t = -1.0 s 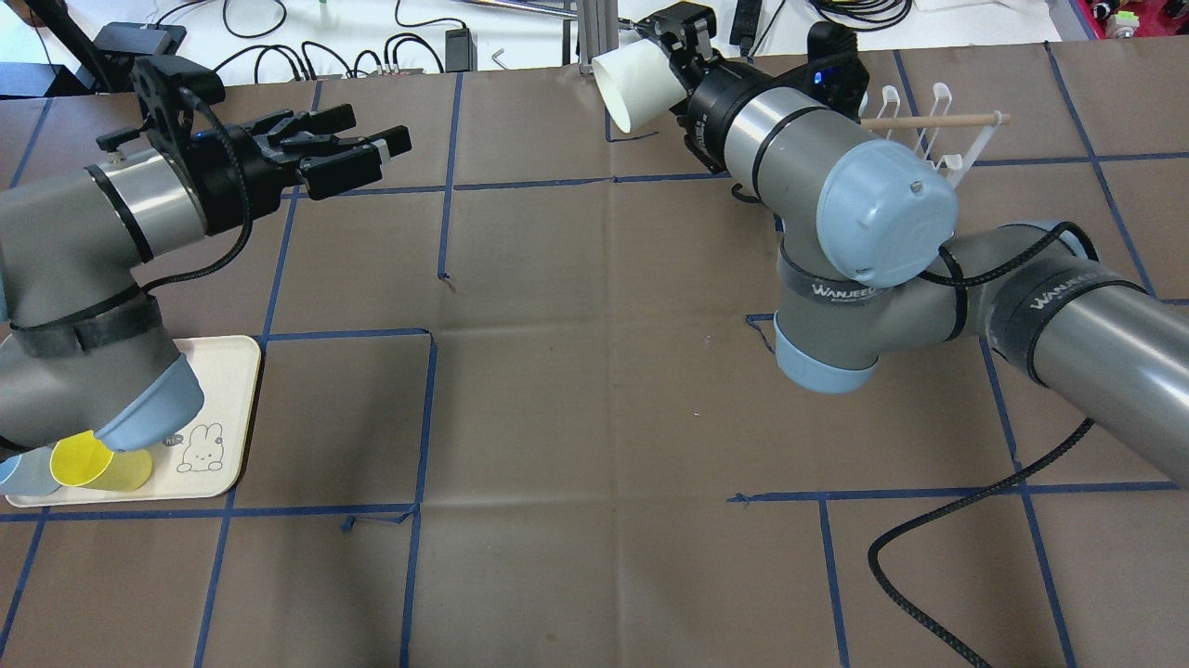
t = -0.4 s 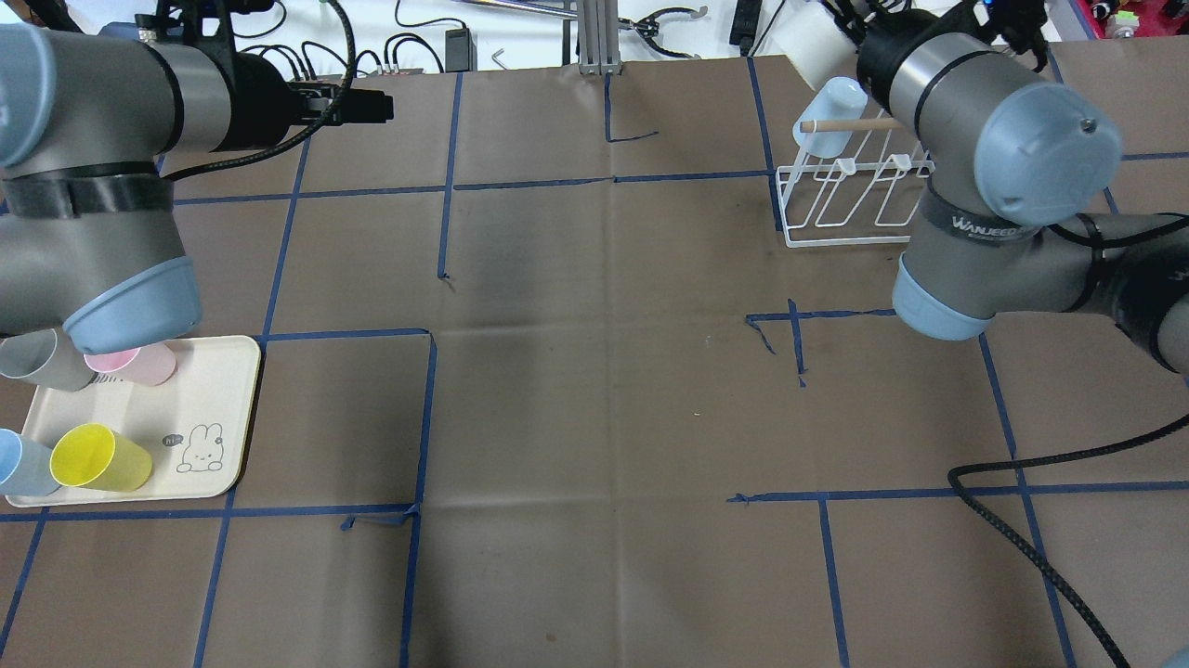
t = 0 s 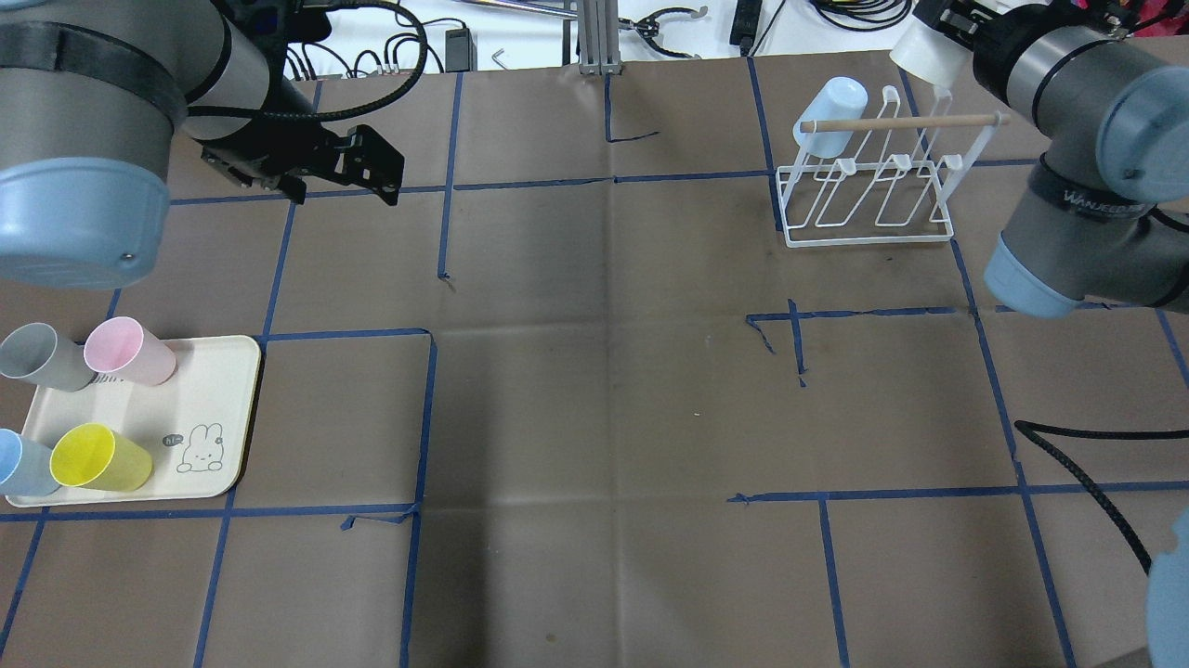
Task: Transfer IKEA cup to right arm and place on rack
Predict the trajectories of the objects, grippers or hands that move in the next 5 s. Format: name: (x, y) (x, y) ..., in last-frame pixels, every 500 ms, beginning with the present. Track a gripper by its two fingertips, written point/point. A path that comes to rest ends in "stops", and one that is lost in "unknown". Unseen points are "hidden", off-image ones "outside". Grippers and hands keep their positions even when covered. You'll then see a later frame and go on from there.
white cup: (931, 50) (938, 51) (946, 51) (952, 55) (943, 81) (931, 105) (925, 117) (925, 117) (925, 117) (925, 117) hidden
robot's left gripper: (307, 195)/(391, 195) (262, 270)/(355, 270) (238, 271)/(332, 267) (229, 265)/(325, 263) (235, 260)/(330, 259) (247, 238)/(340, 237) (257, 238)/(350, 237) (253, 243)/(346, 242) (251, 242)/(345, 241) (251, 242)/(345, 239) (260, 245)/(353, 239)
robot's right gripper: outside/(974, 18) outside (939, 4)/outside (929, 32)/(980, 27) (932, 44)/(983, 40) (926, 48)/(996, 43) (929, 38)/(1001, 33) (917, 27)/(991, 22) (874, 32)/(951, 26) (811, 87)/(890, 85) (790, 184)/(875, 188)

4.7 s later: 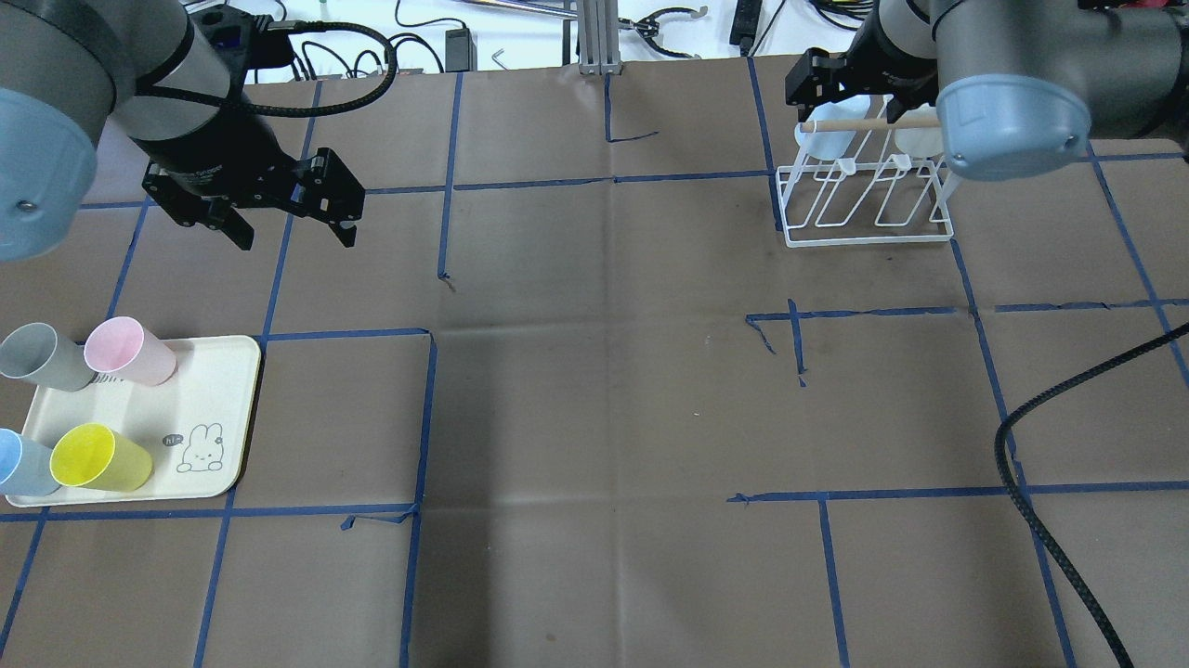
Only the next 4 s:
robot's right gripper: (804, 116)/(885, 118) (783, 202)/(872, 205) (791, 228)/(886, 229) (800, 227)/(898, 228) (803, 243)/(904, 244) stops

